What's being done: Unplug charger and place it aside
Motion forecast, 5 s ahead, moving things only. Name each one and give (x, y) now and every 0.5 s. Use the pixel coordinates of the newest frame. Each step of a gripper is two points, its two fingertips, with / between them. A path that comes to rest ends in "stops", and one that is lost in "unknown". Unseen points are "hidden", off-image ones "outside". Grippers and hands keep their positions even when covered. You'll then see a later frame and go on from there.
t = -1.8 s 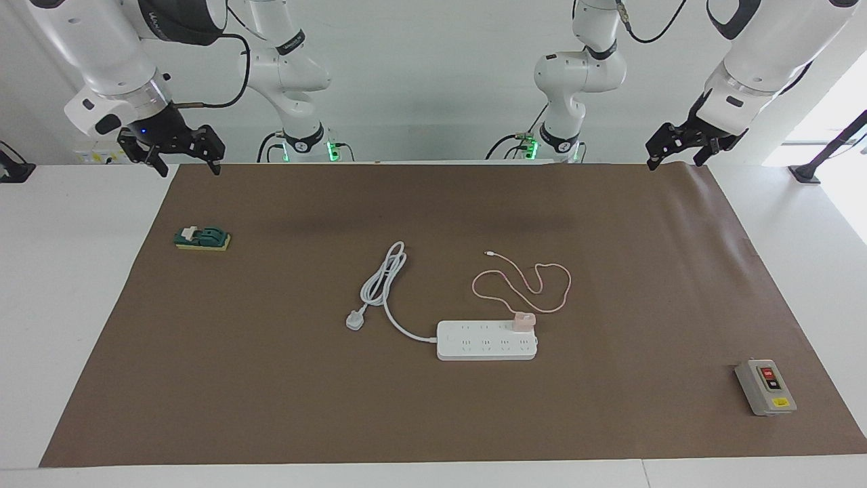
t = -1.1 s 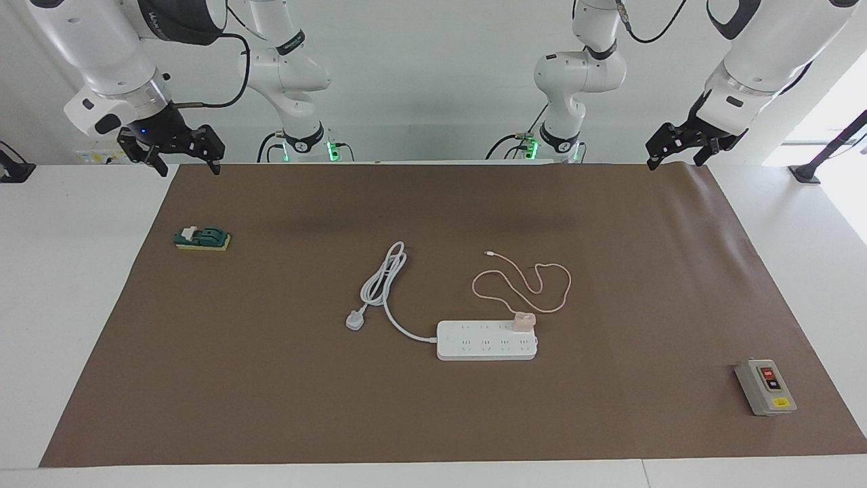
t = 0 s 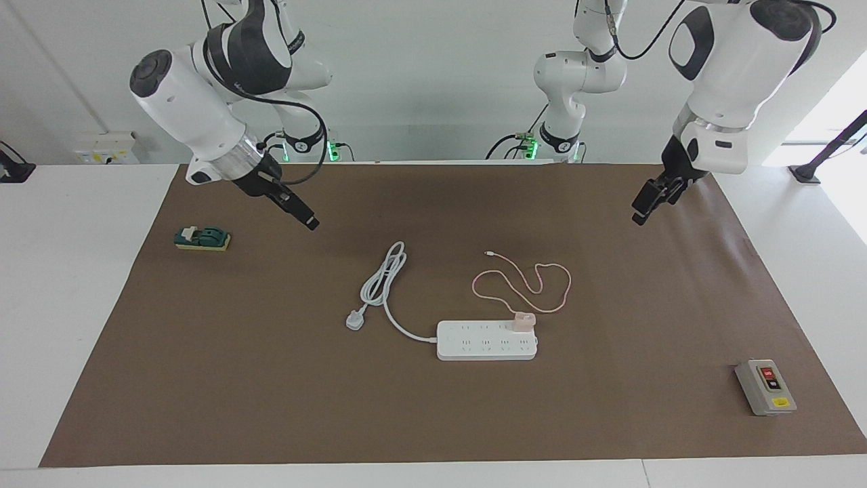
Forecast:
robot's left gripper: (641, 220)/(670, 201) (599, 280)/(597, 245) (579, 305)/(567, 269) (559, 317)/(545, 282) (529, 329)/(517, 294) (530, 333)/(518, 299) stops
robot's right gripper: (290, 207)/(313, 225) (380, 254)/(385, 284) (420, 295)/(422, 332) (441, 312)/(448, 349) (450, 313)/(459, 349) (448, 314)/(459, 350) (444, 319)/(453, 355) (446, 322)/(456, 357) (449, 321)/(459, 357) (451, 324)/(460, 359) (438, 323)/(447, 359)

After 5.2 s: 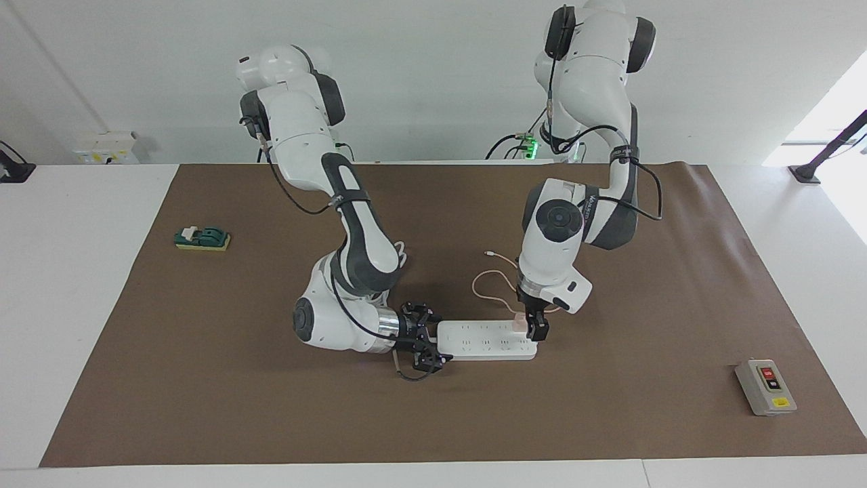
pink charger with cable: (524, 321) (524, 321) (524, 321) (524, 320) (526, 316) (534, 306) (579, 270) (626, 260) (640, 273) stops
robot's left gripper: (533, 335)/(524, 302) (532, 335)/(523, 302) (531, 334)/(524, 304) (528, 328)/(525, 314) (528, 327)/(526, 315) (539, 312)/(538, 300) (570, 275)/(578, 265) (635, 244)/(647, 240) (643, 246)/(677, 234) (686, 209)/(722, 196) (667, 173)/(707, 164)
robot's right gripper: (439, 321)/(450, 357) (448, 322)/(459, 357) (448, 323)/(459, 357) (448, 323)/(459, 357) (448, 323)/(458, 357) (448, 323)/(458, 357) (449, 323)/(459, 358) (445, 322)/(453, 360) (374, 291)/(386, 327) (272, 262)/(303, 280) (187, 239)/(235, 236)

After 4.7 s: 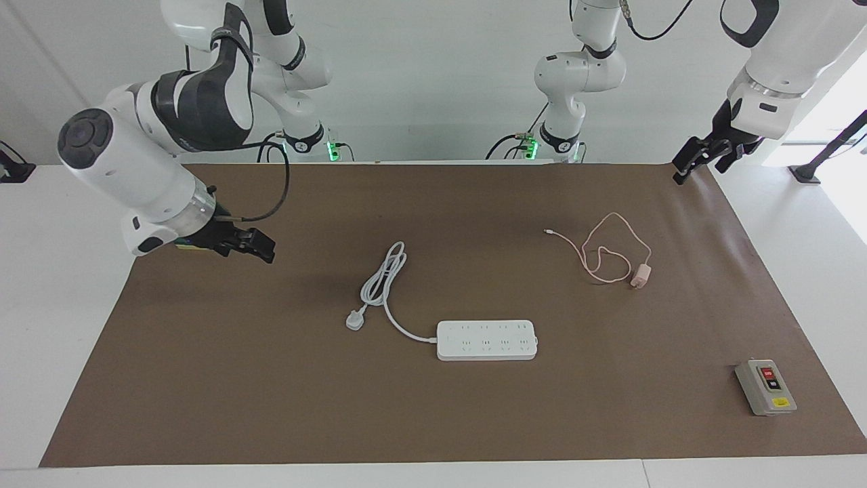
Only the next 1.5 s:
robot's left gripper: (680, 179)/(719, 168) (656, 177)/(696, 169) (655, 181)/(696, 175) (657, 182)/(701, 180)
robot's right gripper: (228, 252)/(269, 258) (163, 212)/(214, 207) (156, 179)/(205, 176) (159, 179)/(209, 175)

